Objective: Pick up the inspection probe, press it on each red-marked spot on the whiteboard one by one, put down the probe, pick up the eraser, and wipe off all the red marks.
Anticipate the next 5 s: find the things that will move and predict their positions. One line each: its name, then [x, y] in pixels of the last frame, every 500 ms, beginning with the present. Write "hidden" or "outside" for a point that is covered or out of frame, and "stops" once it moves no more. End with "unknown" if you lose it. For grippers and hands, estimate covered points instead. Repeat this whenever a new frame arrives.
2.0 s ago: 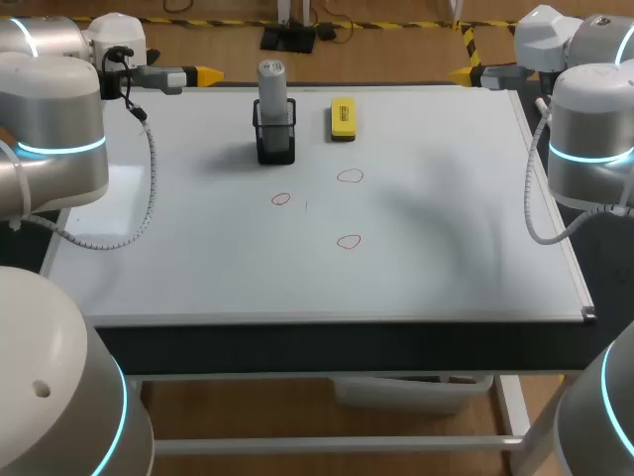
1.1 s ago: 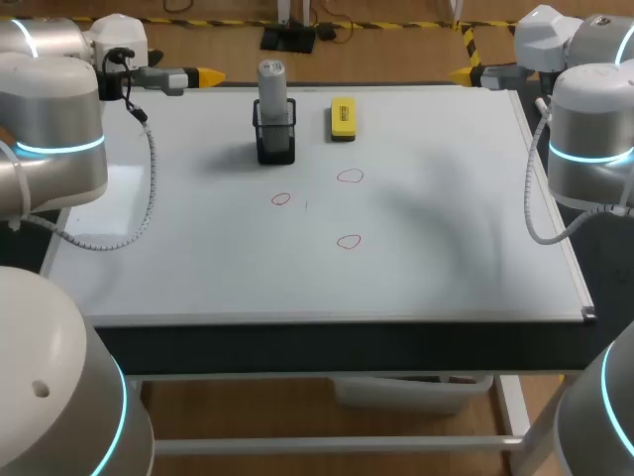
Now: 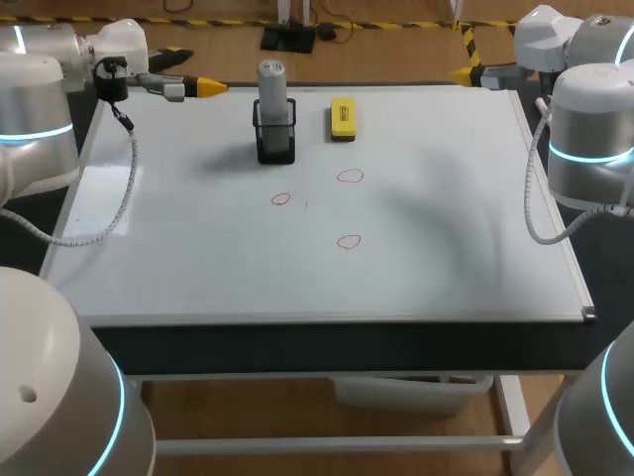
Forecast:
robot's left gripper: [207, 68] [216, 70] [233, 73] [246, 79] [256, 81] [270, 86] [282, 89] [289, 87] [289, 85] [288, 86] [286, 81]

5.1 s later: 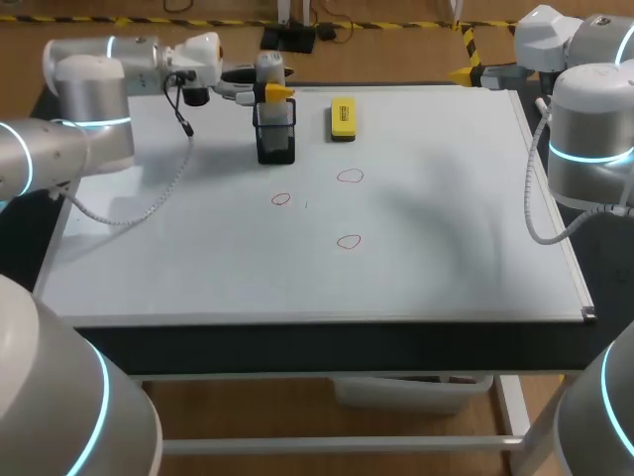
grey inspection probe: [272, 100] [270, 88] [270, 71] [261, 57] [239, 57] [215, 65] [192, 74] [175, 79] [169, 79] stops
robot's left gripper: [285, 79] [283, 66] [284, 49] [277, 32] [251, 34] [221, 46] [201, 51] [184, 55] [178, 54] stops

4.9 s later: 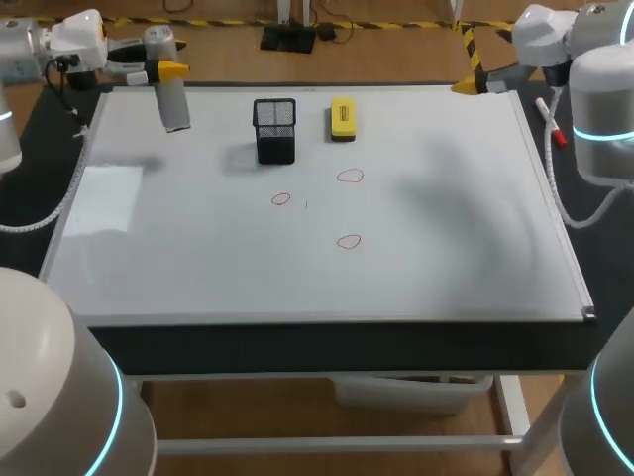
robot's right gripper: [477, 61] [467, 57] [448, 63] [430, 69] [417, 74] [413, 79] [412, 78] [399, 80] [370, 88] [354, 102] [348, 106]

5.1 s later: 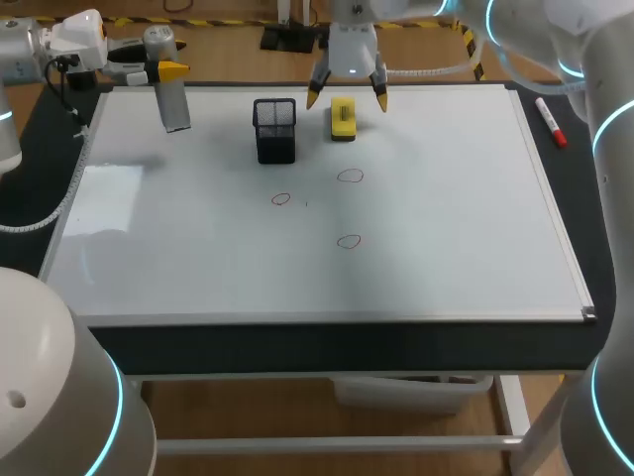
yellow whiteboard eraser: [343, 119] [343, 119] [343, 119] [345, 117] [357, 117] [384, 122] [411, 128] [439, 135] [463, 143] [469, 146] [473, 145]
robot's right gripper: [348, 109] [346, 114] [346, 115] [346, 117] [354, 113] [384, 115] [415, 128] [445, 137] [465, 143] [471, 146] [473, 145]

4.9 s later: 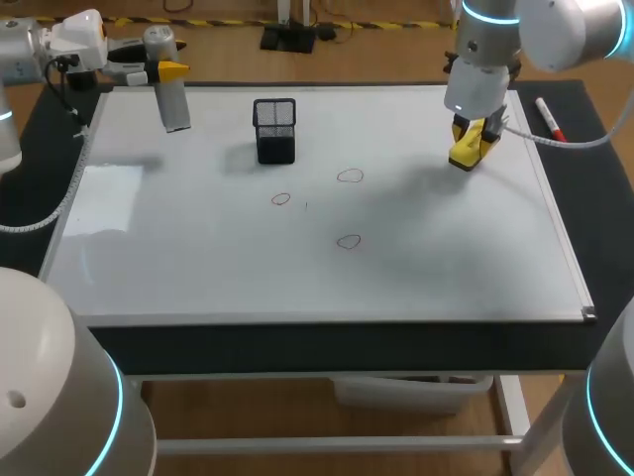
grey inspection probe: [169, 79] [169, 79] [180, 86] [203, 105] [232, 133] [258, 146] [266, 150] [271, 152] [273, 155] stops
robot's left gripper: [178, 54] [178, 54] [186, 60] [212, 79] [243, 107] [270, 124] [278, 129] [284, 132] [286, 135] stops

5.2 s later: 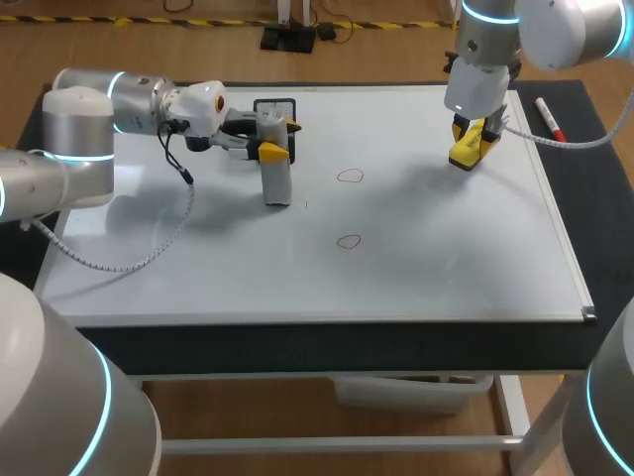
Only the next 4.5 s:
grey inspection probe: [274, 156] [264, 145] [229, 125] [191, 111] [176, 109] [166, 107] stops
yellow whiteboard eraser: [473, 145] [473, 145] [473, 145] [473, 145] [473, 145] [469, 144] [448, 145] [403, 150] [352, 156] [317, 166]
robot's left gripper: [288, 137] [282, 126] [241, 104] [188, 83] [177, 82] stops
robot's right gripper: [473, 145] [473, 145] [473, 145] [473, 145] [473, 145] [473, 145] [451, 143] [405, 151] [354, 158] [313, 170]

